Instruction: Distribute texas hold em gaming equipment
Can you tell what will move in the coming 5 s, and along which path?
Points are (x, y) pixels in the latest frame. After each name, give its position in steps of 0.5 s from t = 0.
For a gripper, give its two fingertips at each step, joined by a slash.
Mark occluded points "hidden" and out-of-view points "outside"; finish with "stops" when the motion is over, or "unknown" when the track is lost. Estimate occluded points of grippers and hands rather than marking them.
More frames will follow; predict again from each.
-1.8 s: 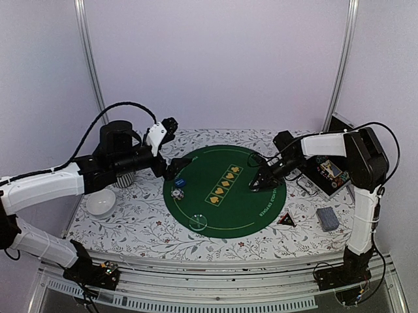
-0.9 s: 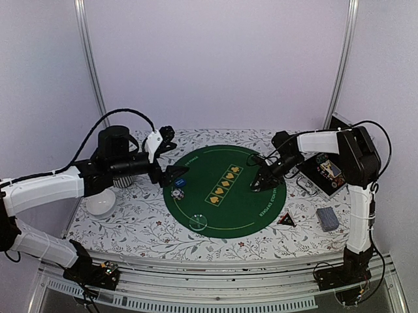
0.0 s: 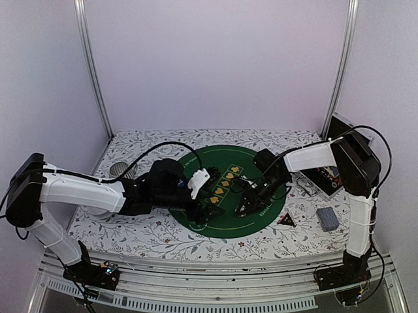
black and white poker chip: (240, 212) (244, 209) (232, 216) (222, 223) (222, 223) (222, 223) (230, 222) (238, 221) (238, 221) (238, 221) (233, 217)
black and white poker chip: hidden hidden hidden (234, 216) (234, 216) (235, 216) (241, 218) (247, 220) (247, 220) (247, 220) (243, 219)
black and white poker chip: hidden hidden hidden (239, 213) (239, 213) (240, 213) (244, 214) (249, 215) (249, 216) hidden hidden
robot's left gripper: (213, 195)/(224, 213) (217, 199)/(229, 217) (217, 198)/(229, 216) (216, 207)/(223, 220) (193, 180)/(204, 189) (166, 171)/(179, 177) (166, 171)/(179, 178) (166, 171)/(179, 179) (166, 173)/(180, 180) (170, 176)/(183, 185) (171, 176)/(184, 186)
robot's right gripper: (238, 214)/(242, 215) (243, 210)/(246, 211) (244, 208)/(249, 210) (244, 205)/(251, 207) (244, 199)/(261, 193) (215, 224)/(232, 207) (222, 219)/(240, 201) (235, 214)/(253, 197) (239, 206)/(256, 191) (247, 223)/(260, 206) (242, 219)/(253, 201)

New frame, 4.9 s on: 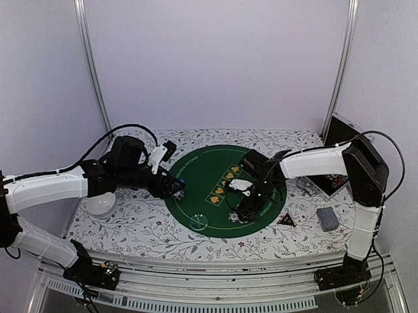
black and white poker chip: (234, 217) (229, 217) (229, 217) (229, 217) (229, 217) (229, 217) (229, 217) hidden (260, 199) (260, 199) hidden
black and white poker chip: hidden hidden (265, 210) hidden hidden (277, 197) stops
black and white poker chip: hidden hidden (248, 203) (248, 203) (248, 203) (248, 203) (248, 203) (248, 203) hidden (270, 185) hidden
black and white poker chip: hidden hidden (272, 202) hidden hidden hidden hidden hidden (277, 186) (277, 186) hidden
robot's left gripper: (171, 176)/(184, 186) (170, 176)/(183, 186) (169, 175)/(183, 186) (173, 178)/(186, 188) (180, 183)/(192, 196) (178, 182)/(190, 194) (175, 180)/(189, 192) (169, 170)/(183, 183) (167, 171)/(182, 183) (164, 169)/(179, 181) (164, 169)/(179, 181)
robot's right gripper: (242, 219)/(253, 201) (238, 212)/(246, 200) (256, 196)/(269, 186) (262, 212)/(277, 204) (259, 213)/(271, 208) (263, 185)/(271, 183) (248, 191)/(263, 183) (221, 222)/(222, 222) (244, 202)/(244, 201) (259, 183)/(260, 183) (243, 225)/(244, 225)

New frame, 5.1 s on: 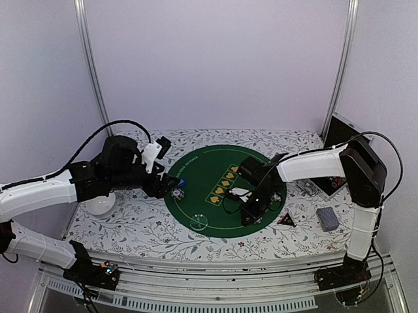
black and white poker chip: hidden (258, 191) (255, 185) hidden hidden hidden (260, 181) hidden hidden (260, 181) (260, 181)
black and white poker chip: hidden (251, 205) (251, 205) (251, 205) (251, 205) hidden (266, 190) hidden hidden (266, 190) (266, 190)
black and white poker chip: (257, 219) (263, 216) (263, 216) (263, 216) (263, 216) (263, 216) (263, 216) hidden hidden (280, 203) (280, 203)
robot's left gripper: (164, 169)/(179, 181) (163, 169)/(178, 181) (160, 169)/(176, 181) (160, 168)/(175, 181) (159, 168)/(175, 181) (159, 168)/(174, 181) (157, 167)/(173, 180) (157, 170)/(172, 182) (154, 169)/(170, 182) (155, 171)/(171, 183) (142, 154)/(160, 162)
robot's right gripper: (245, 224)/(245, 223) (264, 193)/(264, 193) (255, 192)/(256, 191) (253, 187)/(253, 187) (251, 187)/(252, 187) (249, 211)/(249, 210) (263, 183)/(264, 182) (252, 222)/(253, 222) (266, 214)/(267, 213) (271, 189)/(273, 188) (277, 140)/(299, 139)

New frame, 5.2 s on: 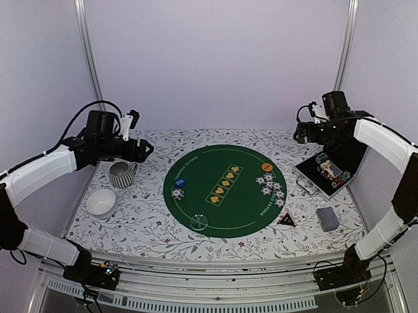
robot's left gripper: (133, 145)/(153, 149) (121, 136)/(143, 138) (115, 133)/(137, 136) (116, 133)/(139, 137) (118, 133)/(140, 137) (120, 133)/(141, 137) (121, 131)/(142, 135) (122, 127)/(142, 131) (121, 125)/(141, 130) stops
robot's right gripper: (294, 137)/(315, 139) (310, 135)/(332, 140) (308, 147)/(329, 152) (310, 149)/(326, 154) (316, 168)/(337, 173) (311, 182)/(327, 190) (308, 195)/(331, 202) (324, 162)/(345, 173) (321, 204)/(338, 192) (321, 216)/(337, 204) (321, 227)/(337, 215)

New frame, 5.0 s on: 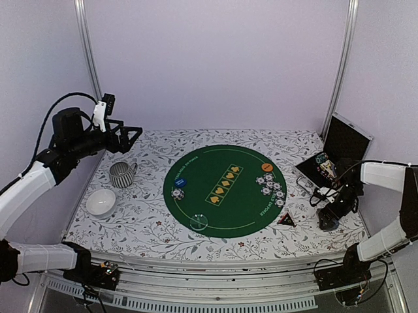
patterned playing card deck: (327, 218) (326, 218) (322, 215) (320, 212) (303, 204) (265, 192) (220, 194) (190, 196) hidden hidden (178, 179)
robot's left gripper: (123, 123)/(141, 130) (123, 123)/(141, 130) (123, 124)/(141, 131) (123, 124)/(141, 131) (126, 125)/(142, 132) (168, 170)/(177, 175) (179, 178)/(188, 182) (177, 183)/(185, 186) (184, 185)/(187, 187) (180, 182)/(181, 183) (172, 176)/(173, 178)
robot's right gripper: (321, 227)/(337, 215) (323, 230)/(333, 220) (318, 230)/(330, 216) (319, 224)/(327, 215) (310, 221)/(315, 209) (251, 196)/(250, 181) (199, 205)/(195, 189) (193, 201)/(190, 185) (192, 193)/(188, 178) (192, 198)/(186, 166) (201, 160)/(209, 125)

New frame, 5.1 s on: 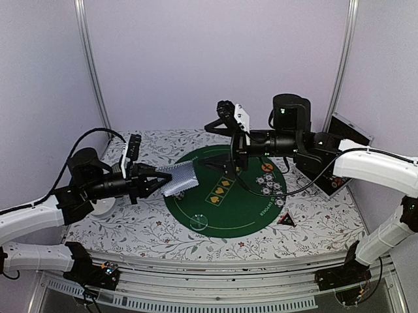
patterned playing card deck: (178, 179) (178, 179) (185, 174) (188, 172) (186, 174) (184, 176) (182, 174) stops
robot's left gripper: (171, 175)/(171, 177) (171, 176)/(171, 178) (166, 164)/(175, 184) (178, 159)/(188, 195) (185, 157)/(191, 189) (184, 158)/(190, 181) (183, 158)/(189, 179) (179, 161)/(186, 181) (178, 162)/(184, 181) (176, 164)/(183, 182) (175, 167)/(181, 185)
robot's right gripper: (198, 163)/(205, 131) (183, 181)/(182, 173) (189, 173)/(189, 172) (195, 168)/(196, 168) (187, 172)/(188, 172) (185, 171)/(187, 170) (183, 169)/(189, 168) (187, 170)/(194, 168) (187, 165)/(194, 163) (194, 165)/(194, 165) (196, 165)/(196, 165)

